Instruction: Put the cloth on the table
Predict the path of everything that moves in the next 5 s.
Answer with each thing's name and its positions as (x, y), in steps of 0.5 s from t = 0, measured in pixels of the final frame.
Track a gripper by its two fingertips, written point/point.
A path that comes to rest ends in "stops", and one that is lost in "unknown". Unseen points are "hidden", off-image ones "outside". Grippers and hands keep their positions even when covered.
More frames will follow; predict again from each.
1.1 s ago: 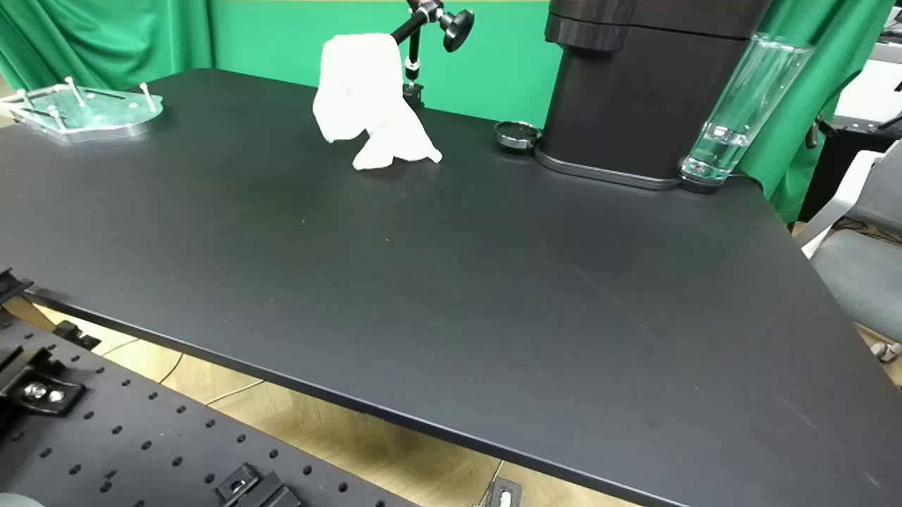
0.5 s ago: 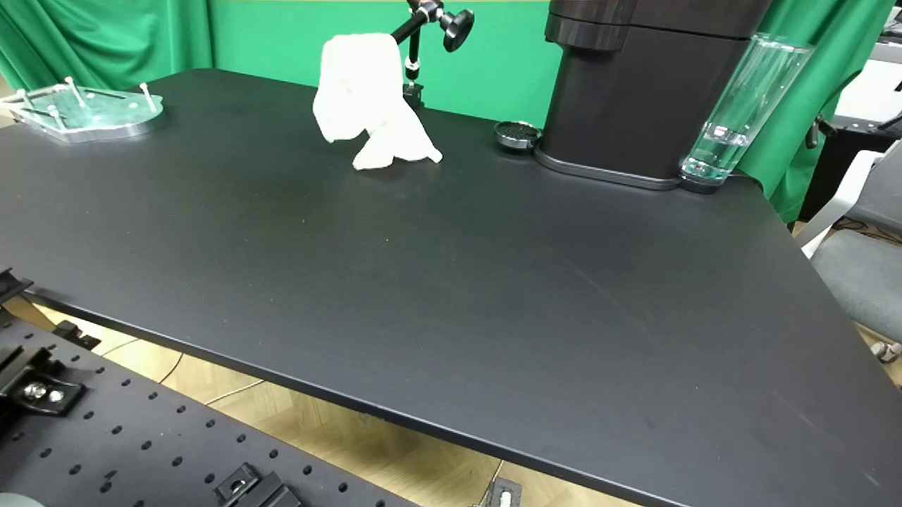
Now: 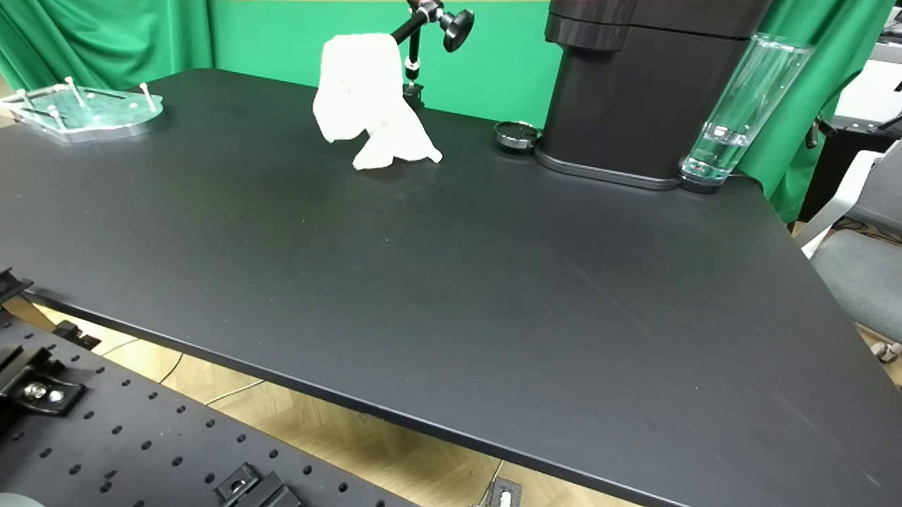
white cloth: (369, 103) (369, 103) (369, 103) (369, 103) (369, 103) (369, 103) (369, 103) (366, 104) (350, 104) (333, 103) (320, 111)
black robot gripper: outside outside outside outside (335, 11)/(388, 15) (346, 23)/(393, 31) (358, 35)/(389, 42) (367, 37)/(376, 39) (346, 24)/(355, 26) (325, 11)/(334, 12) (312, 10)/(321, 10)

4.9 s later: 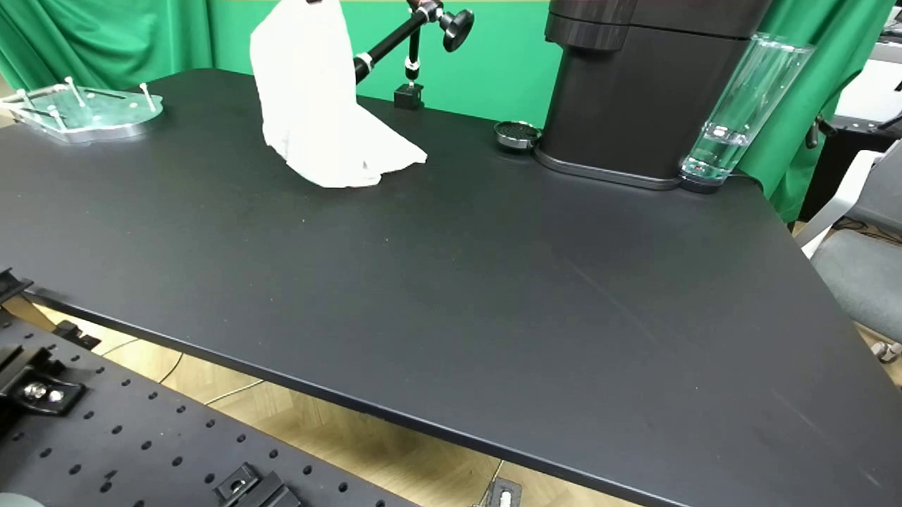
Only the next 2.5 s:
white cloth: (321, 103) (316, 135) (312, 166) (318, 183) stops
black robot gripper: (310, 1)/(318, 1) (315, 34)/(328, 33) (317, 63)/(337, 62) (297, 69)/(345, 71) (264, 76)/(339, 73) (241, 75)/(327, 73)

